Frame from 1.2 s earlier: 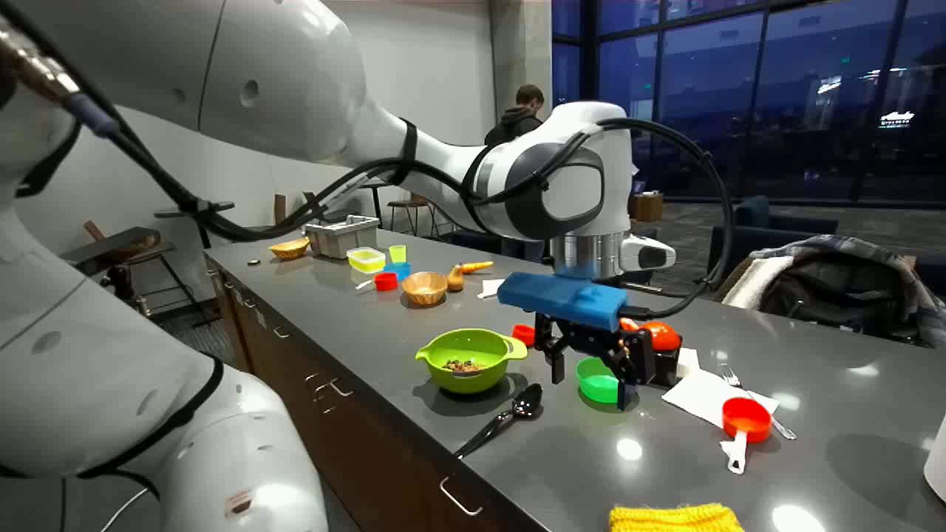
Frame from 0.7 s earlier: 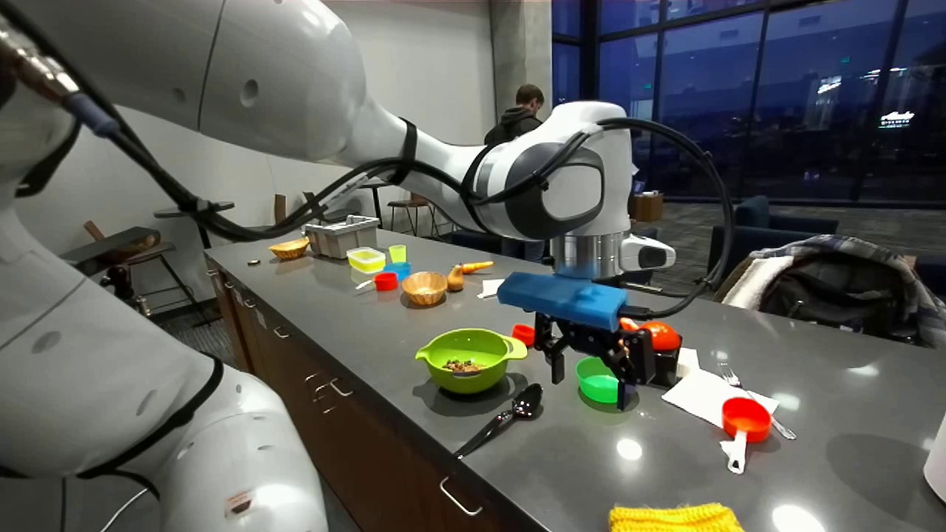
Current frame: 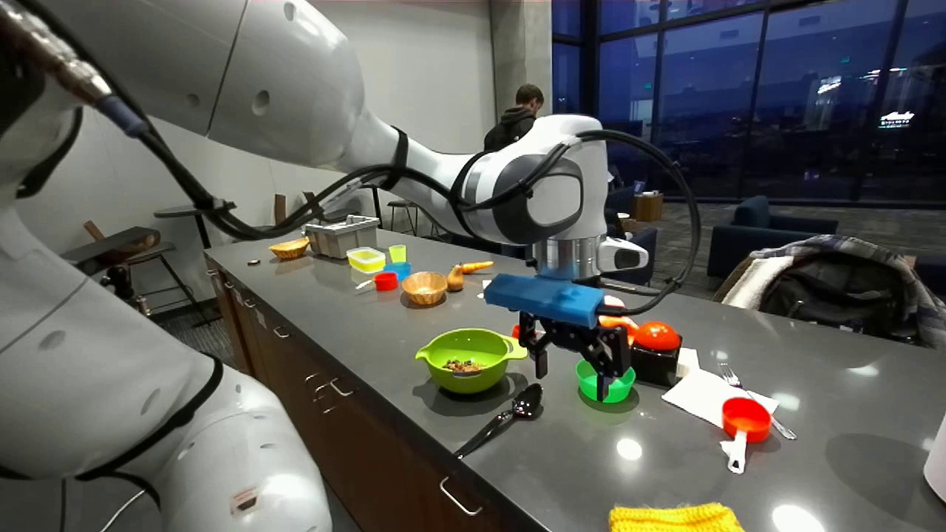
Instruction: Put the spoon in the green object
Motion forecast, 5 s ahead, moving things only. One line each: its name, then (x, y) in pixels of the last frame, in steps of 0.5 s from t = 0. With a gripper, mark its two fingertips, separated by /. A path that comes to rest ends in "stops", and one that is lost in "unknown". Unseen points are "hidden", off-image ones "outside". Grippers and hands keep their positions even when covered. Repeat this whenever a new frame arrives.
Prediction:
black spoon: (501, 420) (501, 420) (501, 420) (501, 420) (501, 420) (501, 420) (501, 420) (502, 423) (501, 413) (500, 399) (498, 386)
gripper: (603, 398)/(546, 378) (537, 383)/(495, 365) (530, 385)/(490, 367) (528, 392)/(488, 374) (513, 415)/(479, 392) (512, 434)/(482, 409) (511, 440)/(483, 415) (511, 439)/(492, 424) (502, 428)/(495, 423) (494, 419)/(487, 415) (502, 399)/(493, 396)

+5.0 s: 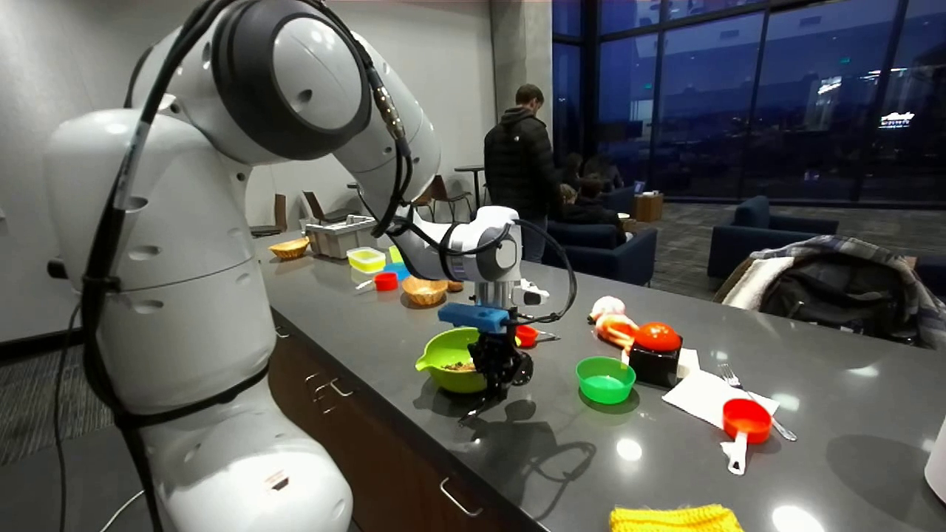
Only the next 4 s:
black spoon: (498, 386) (470, 355) (460, 351) (454, 355) (450, 359) (454, 365) stops
gripper: (502, 399)/(493, 396) (480, 363)/(471, 362) (441, 337)/(431, 337) (441, 355)/(431, 354) (453, 367)/(443, 365) (464, 370)/(444, 365) (482, 356)/(445, 348) (509, 336)/(473, 330) (528, 337)/(492, 330)

